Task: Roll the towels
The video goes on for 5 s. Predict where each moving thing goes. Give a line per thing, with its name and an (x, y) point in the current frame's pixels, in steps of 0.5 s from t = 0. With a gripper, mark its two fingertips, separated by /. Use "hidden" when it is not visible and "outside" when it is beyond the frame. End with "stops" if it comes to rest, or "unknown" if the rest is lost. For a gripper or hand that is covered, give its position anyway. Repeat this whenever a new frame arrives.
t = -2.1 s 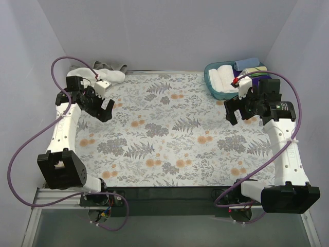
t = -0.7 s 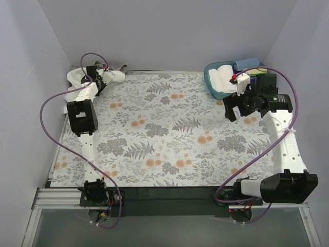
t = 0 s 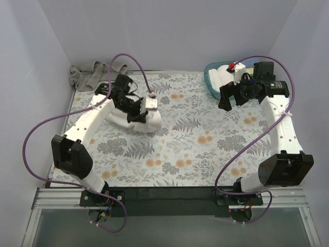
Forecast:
white towel: (135, 118) (144, 134) (146, 137) (146, 137) (146, 137) (147, 129) (154, 91) (152, 83) (155, 86) (149, 112) (150, 134)
robot's left gripper: (146, 120)/(146, 122) (129, 134)/(130, 142) (98, 108)/(103, 111) (98, 108)/(106, 111) (101, 112)/(109, 115) (109, 108)/(110, 108) (109, 69)/(110, 70) (95, 59)/(97, 60) (78, 51)/(81, 53) (83, 39)/(86, 41) (113, 77)/(114, 77)
robot's right gripper: (219, 106)/(234, 97) (201, 114)/(210, 106) (168, 98)/(175, 92) (152, 100)/(159, 94) (149, 107)/(153, 102) (154, 103)/(154, 103) (180, 57)/(180, 56) (200, 51)/(201, 50) (219, 41)/(220, 40) (203, 43)/(204, 43) (184, 71)/(185, 71)

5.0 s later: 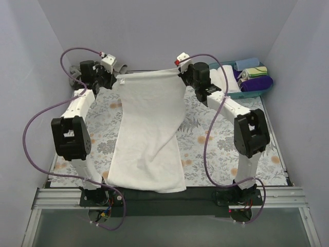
white towel: (150, 134) (151, 136) (152, 137) (152, 135) (151, 131) (150, 126) (152, 126) (156, 128) stops
robot's left gripper: (114, 78)/(115, 79) (110, 82)/(120, 87) (132, 139)/(134, 143) (124, 153)/(126, 156) (114, 109)/(117, 112) (119, 106)/(124, 112) (99, 139)/(104, 143) (96, 155)/(99, 159) (97, 134)/(102, 140) (100, 146)/(104, 150) (98, 148)/(103, 152)
robot's right gripper: (184, 72)/(184, 71) (193, 86)/(202, 79) (178, 92)/(181, 88) (183, 108)/(184, 106) (186, 142)/(186, 140) (189, 133)/(190, 132) (203, 148)/(206, 145) (214, 145)/(218, 142) (215, 140)/(219, 137) (218, 149)/(219, 148) (219, 151)/(220, 150)

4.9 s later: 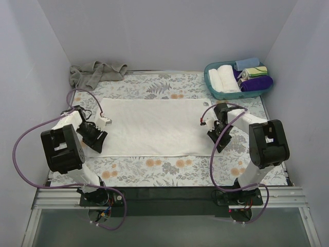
white towel: (156, 128) (159, 129) (159, 129) (159, 129) (159, 129) (159, 129) (160, 129) (161, 132) stops
robot's left gripper: (96, 148)/(101, 152) (94, 149)/(98, 152) (101, 147)/(104, 149) (95, 152)/(97, 153) (98, 153)/(100, 154) (98, 152)/(100, 152) (97, 158)/(98, 159) (93, 158)/(95, 159) (86, 113)/(95, 116) (86, 103)/(95, 105) (86, 103)/(94, 104)
robot's right gripper: (219, 152)/(220, 151) (225, 152)/(227, 151) (225, 152)/(226, 151) (225, 152)/(226, 151) (225, 152)/(226, 151) (225, 152)/(226, 151) (226, 153)/(227, 152) (225, 160)/(228, 157) (224, 114)/(228, 113) (222, 109)/(227, 109) (214, 107)/(219, 107)

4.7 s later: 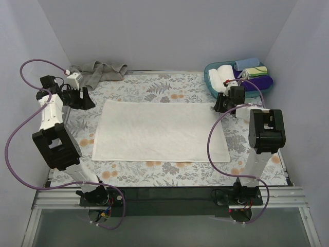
robot's left gripper: (86, 104)/(95, 105) (85, 103)/(94, 104) (84, 100)/(93, 102) (84, 100)/(93, 101) (104, 99)/(109, 101) (108, 105)/(109, 105) (112, 107)/(118, 111) (103, 92)/(108, 94) (99, 103)/(105, 105) (103, 103)/(104, 103) (98, 96)/(99, 97)
robot's right gripper: (215, 107)/(220, 108) (213, 102)/(219, 102) (213, 103)/(219, 104) (214, 104)/(215, 104) (213, 102)/(213, 102) (211, 103)/(212, 103) (211, 103)/(212, 103) (211, 104)/(212, 103) (211, 104)/(212, 104) (211, 105)/(212, 105) (214, 99)/(214, 99)

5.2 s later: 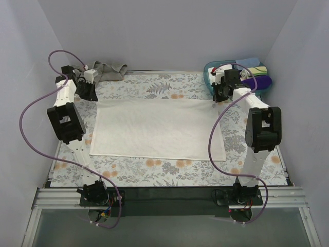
white towel: (158, 129) (158, 130) (158, 130) (158, 130) (158, 130) (158, 130) (157, 130) (156, 134) (157, 140) (157, 141) (157, 144)
robot's left gripper: (97, 100)/(98, 100) (96, 101)/(97, 101) (98, 100)/(100, 100) (98, 94)/(106, 96) (99, 98)/(107, 100) (104, 98)/(105, 99) (100, 96)/(101, 97) (92, 110)/(93, 110) (97, 139)/(97, 140) (92, 130)/(93, 131) (91, 142)/(92, 143)
robot's right gripper: (214, 99)/(215, 99) (215, 103)/(216, 103) (214, 108)/(214, 108) (212, 106)/(213, 106) (212, 106)/(213, 106) (212, 106)/(213, 106) (213, 101)/(214, 101) (216, 109)/(217, 109) (220, 134)/(220, 134) (221, 130)/(221, 130) (222, 146)/(222, 146)

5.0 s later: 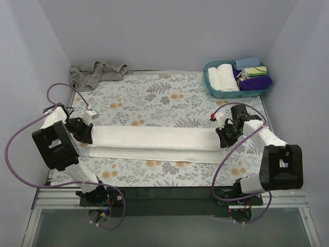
white towel: (157, 144) (157, 144) (157, 145) (157, 146) (157, 140) (157, 140) (157, 140) (157, 142) (157, 143) (157, 143) (158, 137)
robot's left gripper: (91, 142)/(92, 143) (91, 142)/(92, 143) (88, 143)/(89, 144) (90, 149)/(91, 149) (91, 149)/(92, 149) (90, 143)/(91, 143) (90, 143)/(91, 144) (90, 143)/(91, 144) (90, 147)/(91, 148) (82, 135)/(86, 140) (94, 152)/(96, 153)
robot's right gripper: (222, 146)/(222, 146) (221, 144)/(222, 143) (222, 146)/(223, 146) (220, 154)/(220, 153) (219, 144)/(220, 144) (221, 139)/(221, 139) (220, 149)/(221, 148) (221, 141)/(222, 141) (221, 151)/(222, 150) (220, 138)/(226, 131) (217, 153)/(219, 150)

